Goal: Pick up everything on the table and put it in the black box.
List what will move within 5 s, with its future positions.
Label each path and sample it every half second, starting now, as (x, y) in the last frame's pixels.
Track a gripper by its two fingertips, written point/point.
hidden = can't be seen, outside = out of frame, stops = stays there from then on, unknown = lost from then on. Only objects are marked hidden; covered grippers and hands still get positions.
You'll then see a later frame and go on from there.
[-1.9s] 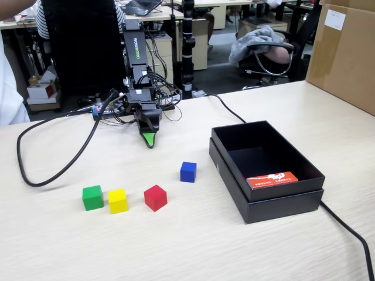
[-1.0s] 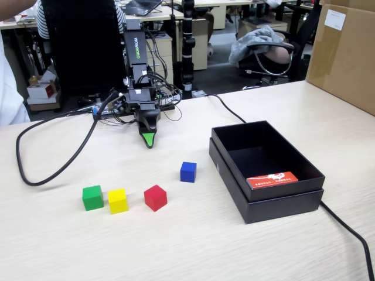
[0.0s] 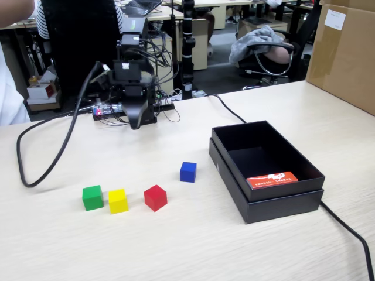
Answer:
green cube: (93, 198) (93, 198) (93, 198) (96, 192) (118, 150) (204, 102) (221, 129) (237, 156) stops
black robot gripper: (137, 128)/(135, 129) (108, 153)/(98, 161) (95, 181)/(81, 198) (97, 188)/(87, 203) (119, 152)/(116, 163) (200, 107)/(213, 109) (216, 125)/(233, 127) (233, 143)/(253, 145) (176, 115)/(183, 109) (125, 148)/(118, 156) (115, 187)/(105, 204)

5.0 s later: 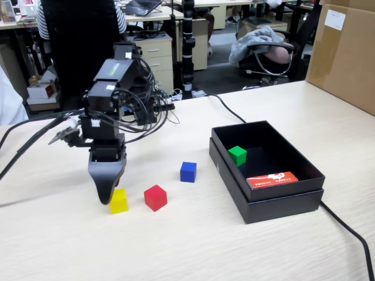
yellow cube: (118, 201) (118, 201) (124, 170) (199, 111) (237, 136) (241, 149) (245, 161) (247, 168) stops
black robot gripper: (115, 187)/(105, 204) (118, 197)/(113, 216) (124, 171)/(121, 183) (193, 117)/(206, 119) (233, 139)/(248, 139) (227, 135)/(243, 135) (222, 131)/(238, 131) (208, 136)/(223, 138) (181, 155)/(194, 161) (155, 174)/(164, 184) (152, 189)/(158, 204)

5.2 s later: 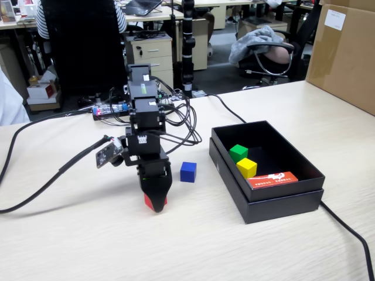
red cube: (155, 198) (186, 162) (217, 126) (240, 117) (250, 147) (263, 164) stops
blue cube: (188, 172) (188, 172) (188, 172) (188, 172) (188, 172) (188, 172) (188, 172) (188, 172) (188, 172) (188, 172) (212, 146)
black robot gripper: (152, 195)/(158, 211) (182, 163)/(192, 173) (211, 131)/(225, 135) (233, 122)/(249, 124) (244, 149)/(258, 151) (236, 135)/(259, 136) (197, 125)/(211, 129) (178, 140)/(186, 150) (184, 161)/(191, 176) (186, 171)/(190, 186) (208, 149)/(217, 157)

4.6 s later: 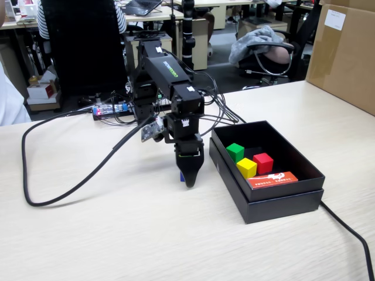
blue cube: (188, 172) (218, 140) (243, 121) (248, 151) (256, 153) stops
black robot gripper: (186, 172)/(190, 187) (214, 143)/(224, 150) (237, 126)/(252, 128) (239, 150)/(256, 154) (227, 133)/(250, 133) (189, 123)/(201, 117) (171, 134)/(174, 126) (166, 140)/(166, 132) (162, 144)/(162, 139) (159, 147)/(159, 143) (158, 147)/(159, 143)

